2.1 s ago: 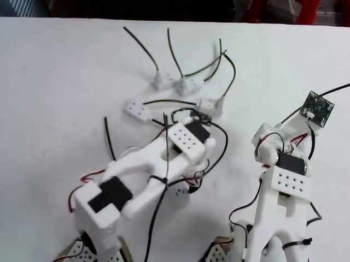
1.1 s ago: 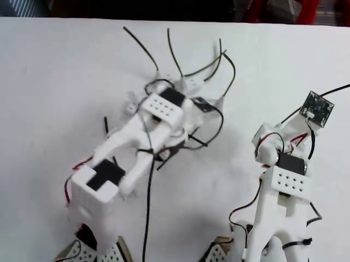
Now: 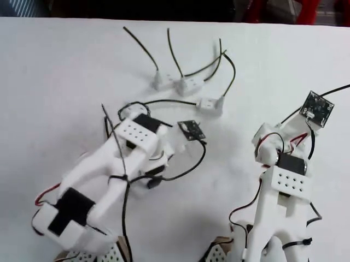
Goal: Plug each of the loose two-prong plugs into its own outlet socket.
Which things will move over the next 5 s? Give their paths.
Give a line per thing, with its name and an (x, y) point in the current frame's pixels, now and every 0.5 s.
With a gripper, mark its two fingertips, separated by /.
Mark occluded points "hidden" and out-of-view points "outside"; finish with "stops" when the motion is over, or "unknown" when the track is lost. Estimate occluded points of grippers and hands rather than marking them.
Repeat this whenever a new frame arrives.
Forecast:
white two-prong plug with black cord: (273, 132) (273, 132) (273, 132) (273, 132) (269, 133) (242, 130) (199, 136) (152, 153) hidden hidden hidden
left gripper: (149, 187)/(143, 170) (155, 181)/(148, 164) (170, 173)/(162, 156) (167, 147)/(158, 131) (163, 141)/(155, 127) (156, 143)/(148, 133) (149, 141)/(141, 134) (143, 140)/(137, 136) (139, 134)/(133, 135) (135, 129)/(129, 133) (135, 129)/(129, 133)
right gripper: (268, 129)/(276, 136) (268, 129)/(276, 136) (268, 129)/(276, 136) (268, 129)/(276, 136) (264, 131)/(273, 137) (236, 126)/(247, 129) (191, 134)/(203, 131) (144, 154)/(155, 146) (145, 149)/(156, 142) (145, 144)/(156, 138) (147, 142)/(157, 137)

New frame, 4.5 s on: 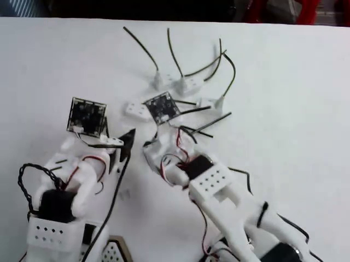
left gripper: (135, 129)/(129, 133) (135, 129)/(129, 133) (134, 128)/(128, 132) (124, 125)/(118, 129) stops
right gripper: (145, 144)/(156, 138) (147, 142)/(157, 137) (148, 145)/(157, 139) (150, 151)/(159, 145) (150, 153)/(159, 146) (149, 152)/(159, 146) (149, 152)/(158, 146) (148, 154)/(157, 147) (175, 145)/(186, 140) (225, 106)/(237, 104) (223, 99)/(235, 98)

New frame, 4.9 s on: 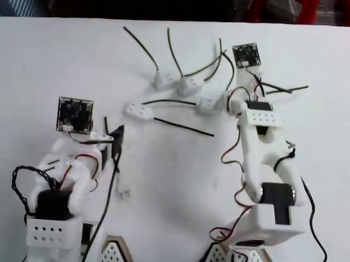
white outlet socket with black cord: (139, 111) (139, 111) (139, 111) (139, 111) (139, 111) (139, 111) (141, 111) (140, 114) (144, 115) (148, 116) (154, 117)
white two-prong plug with black cord: hidden (223, 94) (223, 80) stops
left gripper: (124, 125)/(118, 129) (125, 124)/(119, 129) (122, 123)/(116, 127) (117, 128)/(111, 124) (126, 126)/(123, 114) (135, 124)/(135, 105) (136, 125)/(137, 104) (139, 123)/(138, 105) (143, 123)/(141, 106) (146, 123)/(145, 107) (155, 127)/(150, 110)
right gripper: (224, 100)/(235, 99) (219, 95)/(232, 94) (208, 111)/(227, 106) (207, 127)/(226, 123) (212, 127)/(230, 124) (217, 127)/(234, 126) (217, 127)/(234, 126) (219, 126)/(237, 125) (220, 126)/(238, 125) (221, 126)/(238, 125) (223, 124)/(240, 124)

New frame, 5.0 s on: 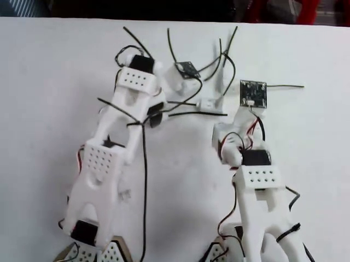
white outlet socket with black cord: (154, 117) hidden hidden hidden (158, 153) (158, 153) (158, 153) (158, 153) (158, 153) (158, 153) hidden
left gripper: (155, 127)/(150, 110) (163, 138)/(157, 120) (153, 140)/(146, 125) (143, 143)/(135, 129) (130, 145)/(120, 134) (102, 146)/(91, 138) (74, 147)/(63, 143) (69, 147)/(57, 144) stops
right gripper: (223, 124)/(240, 124) (223, 125)/(240, 126) (223, 125)/(240, 126) (223, 125)/(240, 126) (214, 130)/(231, 129) (170, 155)/(185, 149) (127, 180)/(139, 169) (118, 188)/(130, 177) (117, 191)/(129, 182) (125, 187)/(135, 181) (153, 173)/(162, 165)

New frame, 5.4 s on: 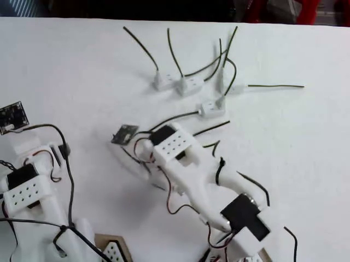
left gripper: (69, 150)/(57, 146) (69, 150)/(57, 146) (69, 150)/(57, 146) (69, 150)/(57, 146) (69, 150)/(57, 146) (70, 150)/(58, 146) (70, 150)/(58, 146) (70, 150)/(58, 146) (70, 150)/(58, 146) (72, 146)/(60, 143) (84, 129)/(71, 128)
right gripper: (155, 177)/(162, 168) (143, 186)/(151, 174) (136, 190)/(145, 177) (136, 190)/(144, 176) (135, 190)/(143, 178) (135, 190)/(143, 179) (136, 190)/(142, 180) (139, 192)/(144, 182) (136, 186)/(141, 177) (135, 178)/(141, 169) (142, 158)/(151, 151)

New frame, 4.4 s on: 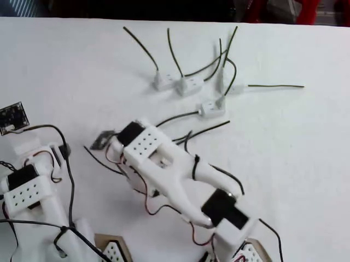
white two-prong plug with black cord: hidden hidden (153, 140) (151, 141) (145, 148) (143, 146) (143, 153) (147, 158) (151, 157) (153, 155) (155, 155)
left gripper: (70, 150)/(58, 146) (82, 132)/(69, 131) (94, 115)/(80, 117) (123, 129)/(92, 123) (146, 141)/(112, 130) (134, 134)/(99, 128) (139, 134)/(103, 128) (129, 131)/(93, 127) (115, 126)/(80, 126) (110, 125)/(75, 127) (106, 123)/(71, 127)
right gripper: (134, 182)/(139, 172) (141, 162)/(149, 155) (148, 142)/(159, 137) (145, 143)/(157, 138) (139, 152)/(151, 142) (138, 148)/(149, 141) (136, 155)/(148, 147) (139, 157)/(151, 150) (143, 155)/(155, 149) (145, 156)/(157, 150) (147, 158)/(159, 151)

